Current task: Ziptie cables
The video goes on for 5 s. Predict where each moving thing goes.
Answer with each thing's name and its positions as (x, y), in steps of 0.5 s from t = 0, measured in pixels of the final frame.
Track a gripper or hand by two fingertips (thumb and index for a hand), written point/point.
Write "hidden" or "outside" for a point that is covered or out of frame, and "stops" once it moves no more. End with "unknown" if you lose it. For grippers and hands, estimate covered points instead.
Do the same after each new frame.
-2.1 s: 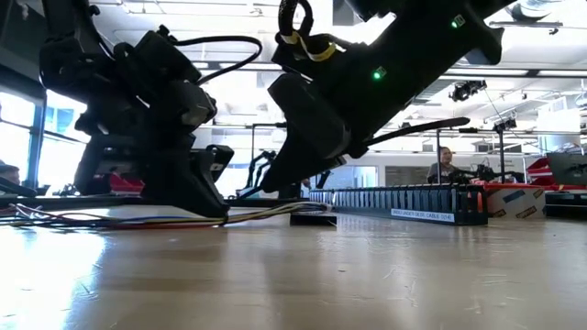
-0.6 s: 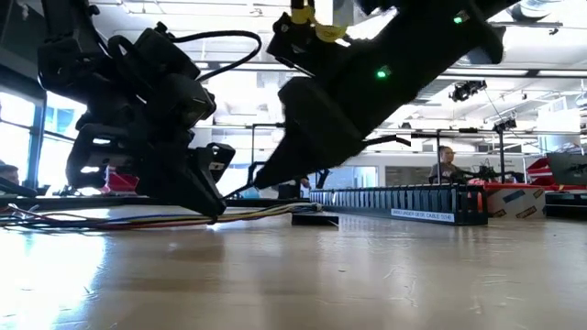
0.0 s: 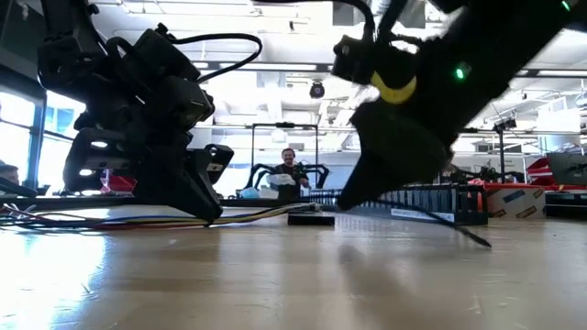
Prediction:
black zip tie: (353, 202) (357, 195) (361, 193) (351, 182) (351, 182) (362, 192) (368, 207) (357, 225) (362, 192) (360, 192) (349, 189)
robot's right gripper: (341, 204)/(342, 203) (210, 179)/(230, 179) (214, 213)/(225, 212) (215, 210)/(222, 210) (218, 207)/(225, 207) (221, 205)/(226, 205) (252, 224)/(252, 224) (251, 228)/(253, 227) (227, 209)/(238, 208) (229, 209)/(229, 209) (227, 206)/(228, 206)

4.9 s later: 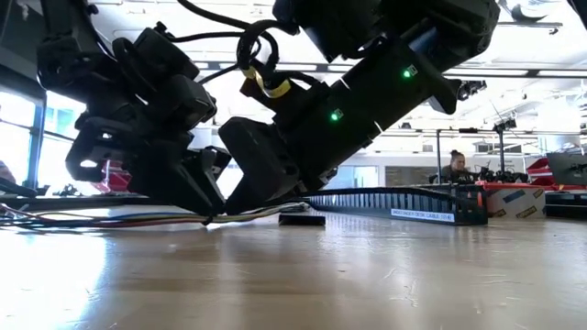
black zip tie: (350, 192) (341, 177) (365, 230) (365, 219) (365, 216) (365, 216) (365, 216) (385, 224) (385, 216) (388, 209) (391, 202)
robot's left gripper: (223, 211)/(213, 212) (219, 213)/(219, 214) (216, 223)/(216, 224) (217, 222)/(216, 222) (218, 221)/(217, 221) (219, 220)/(217, 221) (218, 221)/(217, 221) (219, 226)/(202, 230) (224, 218)/(212, 220) (223, 168)/(208, 168) (219, 179)/(206, 177)
robot's right gripper: (229, 208)/(229, 208) (229, 207)/(229, 207) (259, 225)/(259, 225) (247, 192)/(253, 190) (212, 205)/(229, 204) (220, 219)/(229, 218) (228, 227)/(228, 227) (244, 223)/(244, 223) (238, 216)/(238, 215) (248, 161)/(261, 157) (285, 201)/(279, 193)

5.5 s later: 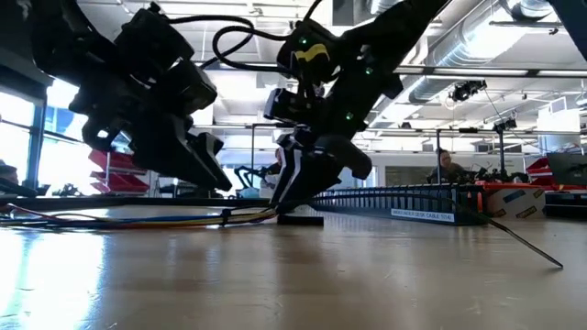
multicolored wire bundle: (163, 222) (163, 222) (163, 222) (158, 220) (186, 202) (198, 201) (200, 200) (211, 200) (211, 202) (216, 190) (229, 170)
black zip tie: (394, 195) (395, 195) (396, 195) (321, 188) (179, 173) (174, 173) (147, 168) (119, 185) (115, 183) (115, 164) (128, 152)
flat black duct cover strip: (301, 216) (302, 216) (303, 216) (311, 216) (316, 215) stops
robot's left gripper: (231, 187)/(218, 184) (230, 187)/(217, 185) (224, 191)/(210, 188) (221, 178)/(207, 175) (209, 209)/(200, 213) (214, 181)/(204, 189) (223, 226)/(217, 237) (215, 232)/(215, 232) (201, 217)/(201, 217) (199, 202)/(199, 202) (227, 159)/(227, 159)
robot's right gripper: (280, 214)/(274, 209) (280, 176)/(271, 171) (266, 209)/(250, 204) (255, 216)/(254, 215) (252, 170)/(252, 170) (272, 175)/(272, 175) (273, 176)/(273, 176) (329, 186)/(327, 185) (431, 235)/(416, 220) (402, 234)/(387, 228) (403, 243)/(403, 242)

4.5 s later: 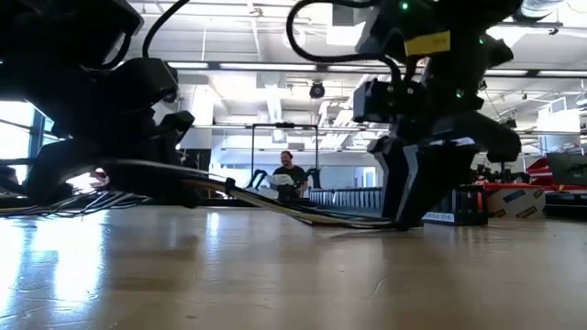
multicolored wire bundle: (216, 190) (229, 170) (298, 160) (327, 157) (336, 134) (366, 134) (401, 110) (415, 128) (403, 155) (403, 174) (400, 191)
black zip tie: (115, 164) (128, 152) (147, 140) (159, 151) (169, 136) (187, 121) (203, 126) (261, 150) (286, 167) (318, 168) (337, 168)
human hand: outside outside outside outside outside outside outside outside (225, 60)/(206, 23) (234, 120)/(225, 60) outside
robot's left gripper: (199, 202)/(199, 202) (227, 159)/(227, 159) (238, 195)/(236, 196) (262, 225)/(252, 233) (295, 224)/(287, 237) (277, 224)/(275, 231) (290, 155)/(290, 155) (315, 122)/(315, 122) (321, 161)/(321, 161) (315, 178)/(315, 178) (302, 148)/(302, 151)
robot's right gripper: (402, 234)/(387, 228) (403, 243)/(403, 242) (476, 127)/(476, 127) (499, 91)/(499, 91) (501, 26)/(501, 26) outside outside (516, 104)/(516, 104) (453, 151)/(453, 151) (449, 166)/(449, 166) (448, 168)/(450, 167)

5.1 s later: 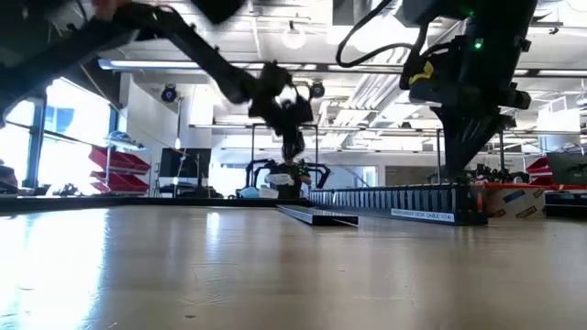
multicolored wire bundle: (399, 194) (403, 200) (407, 206) (408, 207) (408, 207) (405, 205) (387, 193) (360, 175) (322, 146) (335, 167) (369, 199)
black zip tie: (339, 169) (339, 159) (338, 150) (338, 148) (338, 148) (336, 146) (328, 132) (306, 107) (263, 65) (294, 82) (355, 94)
black slotted cable duct with white label: (399, 203) (398, 203) (396, 203) (396, 203) (396, 203) (393, 200) (380, 189) (357, 169) (321, 138) (343, 161) (378, 195)
flat black duct cover strip: (316, 215) (316, 215) (316, 215) (316, 215) (316, 215) (313, 215) (296, 214) (252, 214) (167, 218) (141, 221) (134, 222)
robot's left gripper: (302, 135)/(303, 139) (304, 89)/(304, 89) (293, 93)/(293, 93) (268, 114)/(268, 114) (271, 98)/(271, 98) (274, 132)/(274, 132) (270, 124)/(270, 124) (269, 78)/(269, 78) (226, 18)/(226, 18) (202, 45)/(202, 45) (221, 119)/(221, 119)
robot's right gripper: (452, 169)/(457, 168) (455, 163)/(471, 163) (442, 213)/(449, 214) (525, 212)/(525, 212) (431, 151)/(436, 154) (400, 197)/(414, 194) (416, 211)/(416, 211) (411, 159)/(411, 159) (386, 99)/(386, 99) (432, 113)/(432, 114) (527, 220)/(527, 220)

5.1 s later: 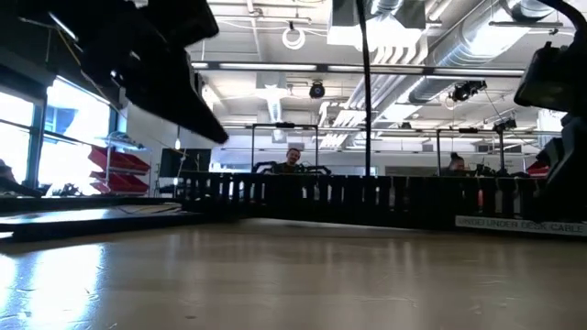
multicolored wire bundle: (376, 205) (406, 211) (399, 216) (348, 215) (289, 214) stops
black zip tie: (368, 96) (418, 100) (431, 103) (362, 103) (287, 103) (277, 103) stops
black slotted cable duct with white label: (385, 202) (415, 206) (406, 209) (366, 207) (306, 205) stops
robot's left gripper: (227, 139)/(227, 139) (196, 239)/(196, 240) (193, 215)/(192, 216) (204, 172)/(204, 173) (200, 111)/(199, 112) (174, 107)/(174, 107) (170, 140)/(169, 140) (204, 105)/(203, 104) (228, 133)/(226, 132) (264, 117)/(262, 117) (255, 131)/(254, 131)
robot's right gripper: (534, 225)/(534, 225) outside outside (557, 238)/(557, 238) (465, 232)/(465, 232) (467, 198)/(458, 199) (317, 126)/(315, 127) (293, 103)/(297, 113) (308, 61)/(307, 85) (273, 82)/(272, 109) (260, 92)/(260, 93)

